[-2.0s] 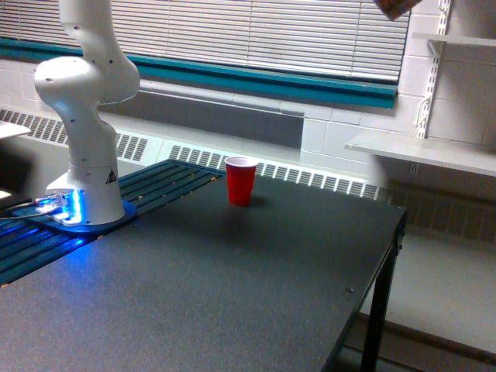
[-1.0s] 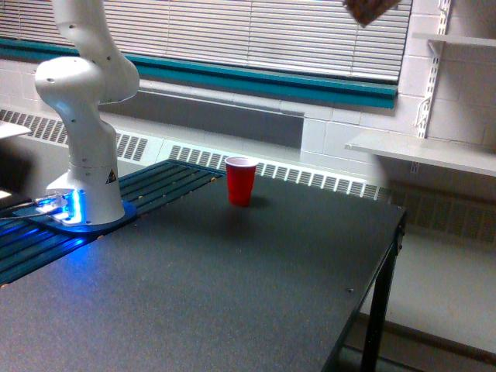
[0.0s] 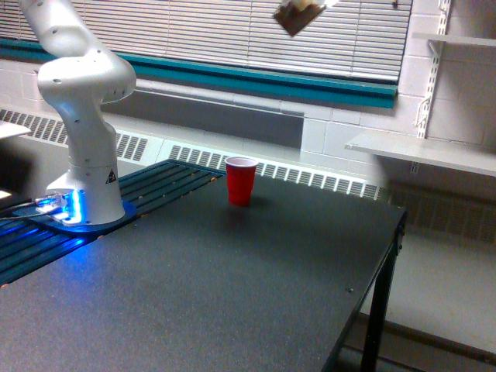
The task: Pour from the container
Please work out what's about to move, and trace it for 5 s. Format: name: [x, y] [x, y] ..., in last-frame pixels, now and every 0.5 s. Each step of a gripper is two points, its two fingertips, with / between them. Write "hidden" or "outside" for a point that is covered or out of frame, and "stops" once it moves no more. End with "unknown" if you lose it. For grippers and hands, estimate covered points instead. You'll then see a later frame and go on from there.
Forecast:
clear plastic cup: [305, 8] [272, 29] [250, 51] [244, 64] [240, 74] [238, 85] [237, 97] [235, 100] [229, 108] [226, 117] [223, 127]
gripper: [310, 9]/[310, 9] [272, 33]/[272, 33] [249, 58]/[249, 59] [244, 74]/[244, 74] [240, 82]/[240, 82] [238, 92]/[238, 91] [236, 106]/[237, 105] [234, 110]/[235, 109] [228, 114]/[229, 113] [224, 123]/[225, 122] [222, 133]/[223, 132]

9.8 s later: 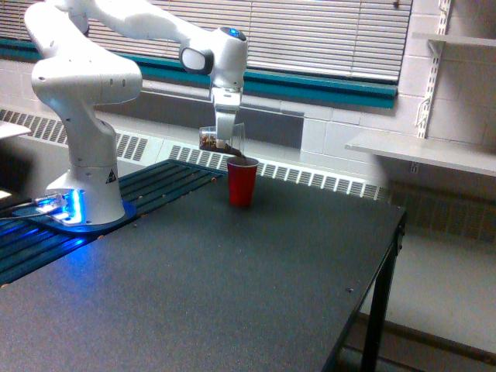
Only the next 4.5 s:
clear plastic cup: [223, 139] [222, 139] [221, 139] [220, 139] [219, 137] [219, 135] [219, 135] [219, 133] [218, 131] [217, 130]
gripper: [221, 144]/[221, 143] [220, 145]/[220, 144] [219, 145]/[219, 144] [218, 144]/[218, 143] [218, 142]/[218, 141] [217, 140]/[217, 139] [217, 140]/[217, 139] [218, 138]/[217, 137] [217, 136]/[217, 135] [215, 135]/[214, 134]

